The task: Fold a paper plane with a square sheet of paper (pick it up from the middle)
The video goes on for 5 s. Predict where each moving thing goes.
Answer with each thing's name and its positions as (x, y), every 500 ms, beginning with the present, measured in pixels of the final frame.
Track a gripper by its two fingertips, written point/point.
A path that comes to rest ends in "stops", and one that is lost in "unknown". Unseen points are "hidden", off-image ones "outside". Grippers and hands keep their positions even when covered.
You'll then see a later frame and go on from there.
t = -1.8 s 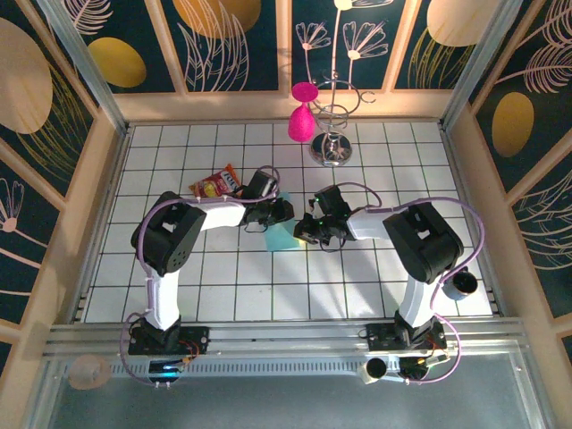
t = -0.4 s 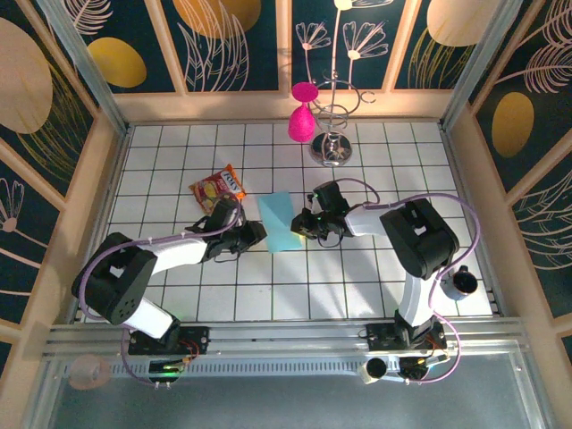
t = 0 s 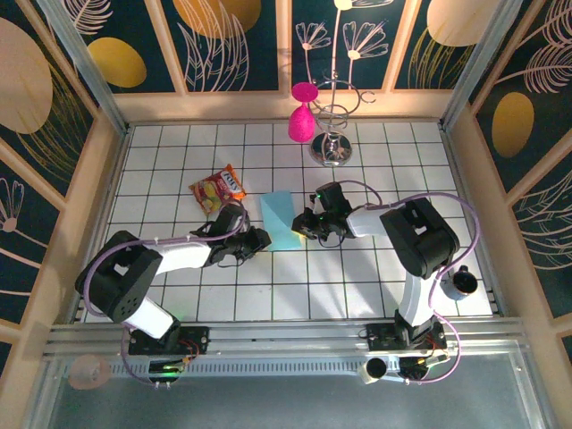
robot's left gripper: (264, 245)/(269, 242) (268, 246)/(273, 242) (272, 235)/(277, 231) (270, 230)/(273, 228) (271, 231)/(271, 231) (273, 225)/(273, 225) (273, 225)/(273, 225) (273, 225)/(273, 225) (273, 225)/(273, 225) (256, 219)/(261, 214) (275, 212)/(281, 209)
robot's right gripper: (292, 229)/(294, 230) (292, 229)/(294, 230) (292, 229)/(294, 230) (292, 229)/(294, 230) (292, 217)/(301, 219) (276, 240)/(286, 231) (274, 248)/(286, 231) (276, 238)/(283, 228) (277, 237)/(279, 233) (278, 243)/(278, 243) (282, 259)/(282, 259)

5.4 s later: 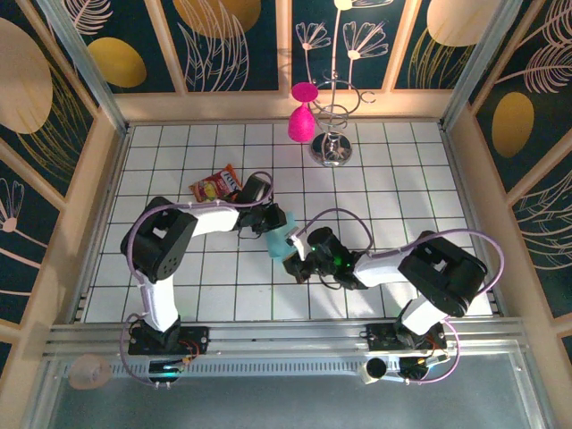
robot's left gripper: (280, 223)/(283, 222) (282, 223)/(285, 222) (283, 222)/(285, 222) (283, 222)/(286, 221) (283, 221)/(286, 220) (268, 220)/(273, 218) (278, 233)/(281, 231) (281, 238)/(283, 237) (278, 238)/(280, 237) (277, 239)/(278, 238) (275, 243)/(276, 242)
robot's right gripper: (283, 262)/(283, 262) (291, 249)/(291, 249) (292, 244)/(292, 244) (295, 247)/(295, 247) (295, 247)/(295, 247) (296, 246)/(296, 246) (293, 244)/(293, 244) stops

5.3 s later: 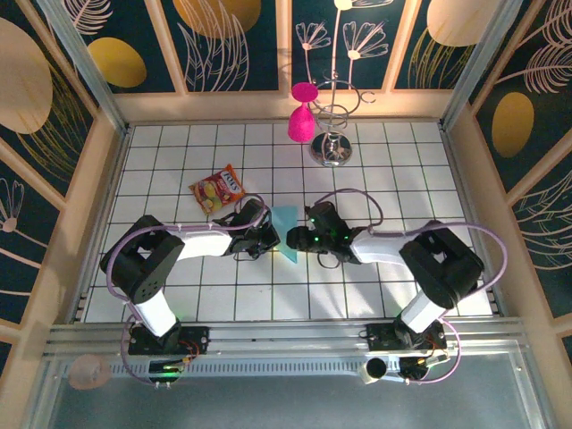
robot's left gripper: (275, 242)/(276, 242) (275, 242)/(276, 241) (276, 242)/(277, 241) (276, 241)/(277, 241) (276, 242)/(276, 241) (276, 242)/(277, 241) (276, 242)/(277, 241) (281, 235)/(282, 234) (284, 243)/(284, 243) (276, 241)/(276, 240) (253, 226)/(254, 226)
robot's right gripper: (289, 238)/(298, 240) (287, 241)/(289, 241) (283, 250)/(283, 250) (285, 252)/(285, 252) (286, 253)/(286, 253) (303, 267)/(303, 267) (291, 250)/(291, 250) stops

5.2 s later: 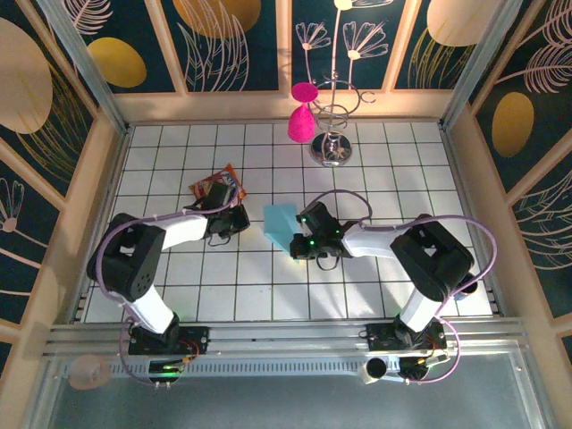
light blue paper: (282, 229) (282, 229) (282, 229) (282, 229) (282, 228) (282, 228) (282, 228) (283, 227) (280, 223) (276, 217) (275, 217)
robot's left gripper: (245, 223)/(246, 223) (260, 234)/(265, 232) (265, 243)/(270, 239) (270, 238)/(274, 234) (265, 237)/(270, 233) (269, 235)/(273, 232) (273, 231)/(277, 227) (275, 229)/(277, 227) (273, 225)/(273, 225) (271, 217)/(271, 217) (271, 218)/(271, 218)
robot's right gripper: (292, 251)/(292, 251) (286, 236)/(289, 236) (291, 241)/(294, 242) (291, 241)/(294, 242) (291, 241)/(295, 241) (292, 241)/(294, 241) (292, 241)/(294, 241) (292, 240)/(295, 240) (289, 226)/(298, 225) (278, 237)/(287, 234) (283, 236)/(290, 233)

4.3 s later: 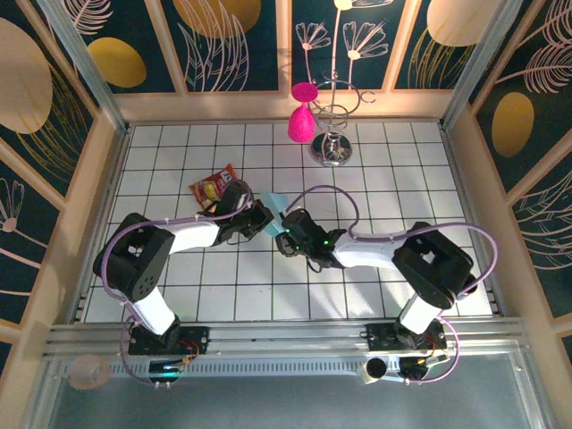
light blue paper: (276, 217) (275, 217) (275, 218) (271, 222) (268, 228) (274, 230) (279, 232) stops
robot's left gripper: (271, 218)/(271, 218) (271, 217)/(271, 217) (271, 217)/(271, 217) (249, 207)/(256, 200) (237, 207)/(246, 199) (246, 229)/(253, 223) (264, 236)/(269, 232) (271, 237)/(277, 233) (273, 237)/(279, 232) stops
robot's right gripper: (281, 238)/(290, 235) (281, 237)/(289, 234) (285, 236)/(288, 234) (284, 241)/(285, 240) (281, 247)/(283, 246) (289, 247)/(291, 247) (290, 250)/(291, 250) (289, 252)/(291, 252) (290, 252)/(291, 252) (289, 252)/(291, 252) (292, 244)/(298, 244)

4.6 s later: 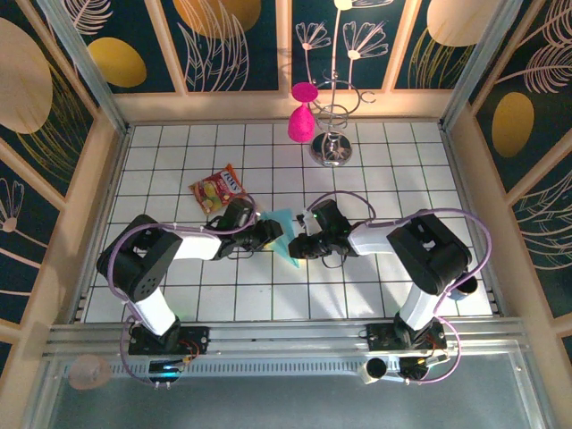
robot's left gripper: (273, 238)/(281, 233) (273, 239)/(282, 233) (273, 239)/(283, 233) (273, 238)/(284, 232) (273, 238)/(284, 232) (272, 236)/(283, 230) (272, 217)/(282, 213) (282, 232)/(288, 228) (287, 235)/(291, 232) stops
robot's right gripper: (288, 252)/(291, 252) (293, 241)/(300, 241) (292, 246)/(296, 246) (290, 251)/(294, 251) (291, 252)/(293, 252) (291, 251)/(291, 251) (294, 255)/(294, 255) (295, 256)/(295, 256) (296, 255)/(296, 255) (295, 255)/(297, 256) (296, 243)/(301, 244)

